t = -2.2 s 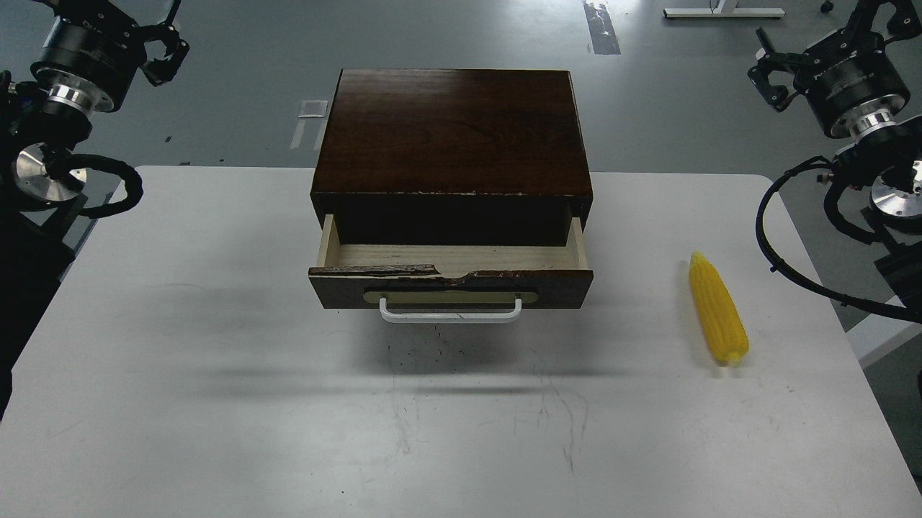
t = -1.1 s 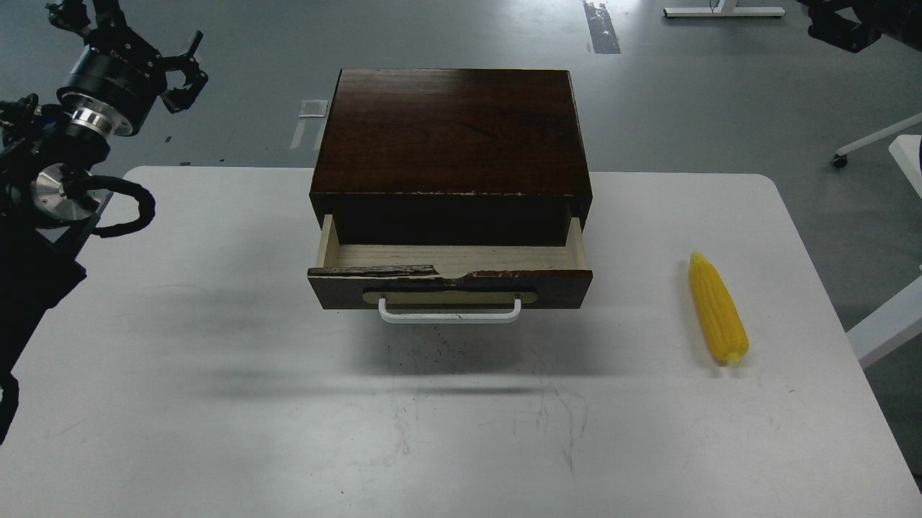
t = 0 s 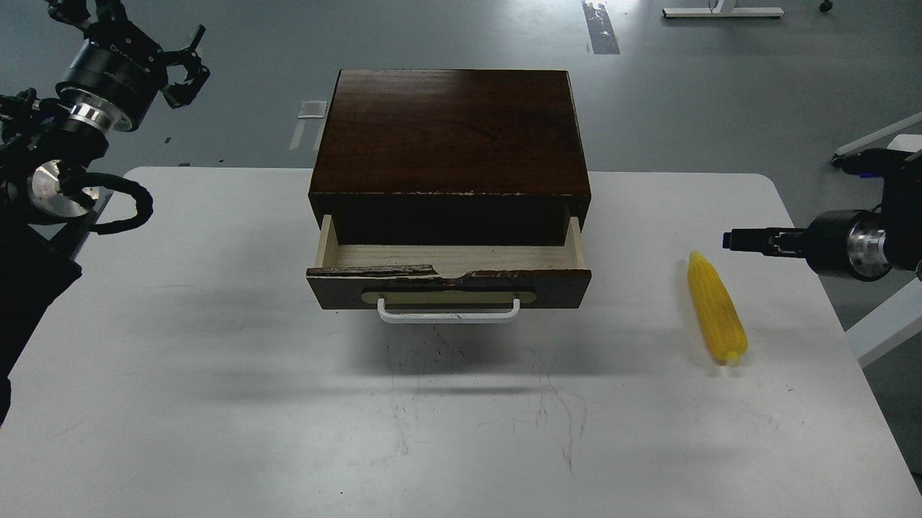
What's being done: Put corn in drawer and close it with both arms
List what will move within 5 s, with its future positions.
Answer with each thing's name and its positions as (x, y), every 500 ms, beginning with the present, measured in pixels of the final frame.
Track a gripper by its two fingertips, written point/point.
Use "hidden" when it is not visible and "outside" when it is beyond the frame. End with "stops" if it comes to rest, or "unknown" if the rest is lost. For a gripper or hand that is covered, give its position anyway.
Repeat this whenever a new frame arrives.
yellow corn cob: (717, 308) (717, 308) (716, 308) (657, 245) (581, 161) (499, 110) (433, 187) (439, 227) (442, 248) stops
robot's left gripper: outside/(188, 19) outside/(192, 22) outside/(187, 17) outside/(176, 14) outside/(191, 24) outside/(180, 22) outside/(160, 17) outside/(153, 21) outside/(156, 7) outside (448, 48)/(448, 48)
robot's right gripper: (724, 242)/(774, 247) (704, 284)/(747, 287) (692, 303)/(720, 306) (691, 279)/(703, 280) (670, 91)/(681, 88) (477, 121)/(484, 112) (441, 210)/(444, 197) (449, 251)/(458, 194) (408, 210)/(432, 142) outside outside

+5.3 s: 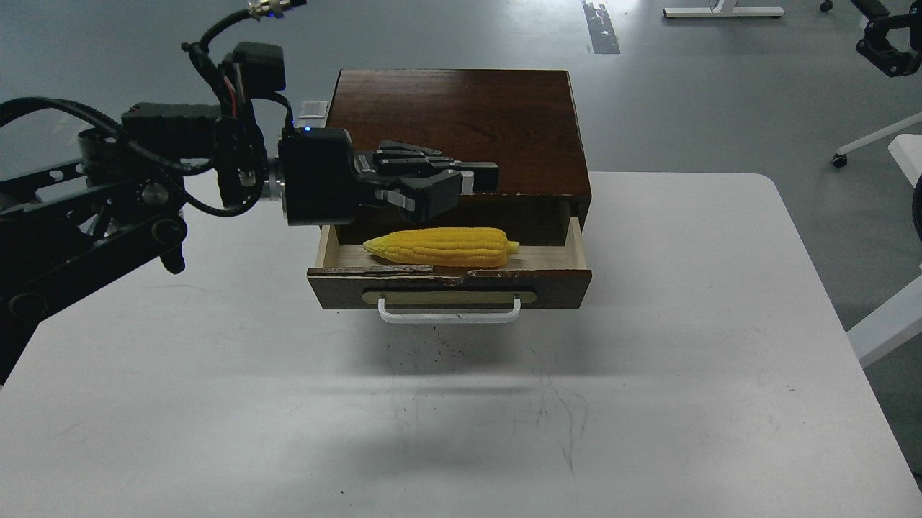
dark wooden drawer with white handle: (449, 269) (449, 269) (449, 269) (449, 266) (449, 265) (449, 259) (449, 253) (449, 245) (449, 242) (449, 235) (449, 229)
robot's left gripper: (501, 182)/(501, 182) (494, 322)/(494, 322) (452, 333)/(452, 333) (445, 317)/(445, 317) (445, 319)/(445, 319) (433, 302)/(433, 302) (432, 290)/(432, 290) (437, 275)/(437, 275) (433, 270)/(433, 270) (423, 259)/(423, 259) (422, 251)/(422, 251)
robot's right gripper: outside outside/(877, 35) outside/(883, 35) outside/(877, 36) outside/(880, 36) outside/(882, 33) stops

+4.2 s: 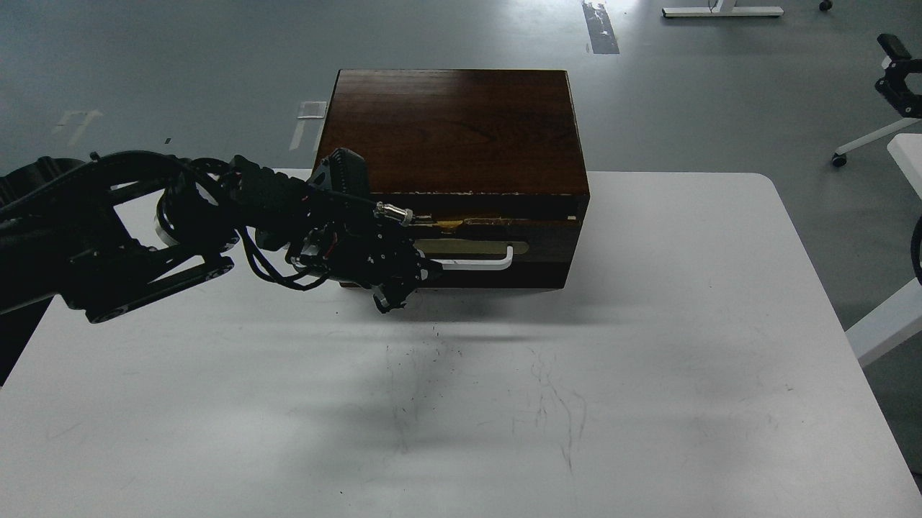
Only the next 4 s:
robot's left gripper: (427, 265)/(427, 265) (423, 258)/(423, 258) (422, 251)/(422, 251) (456, 255)/(456, 255) (515, 26)/(480, 32) outside outside outside/(168, 22) unknown
robot's right gripper: outside/(890, 33) outside/(888, 35) outside/(889, 35) outside/(897, 34) outside/(911, 10) outside outside outside/(879, 21) unknown

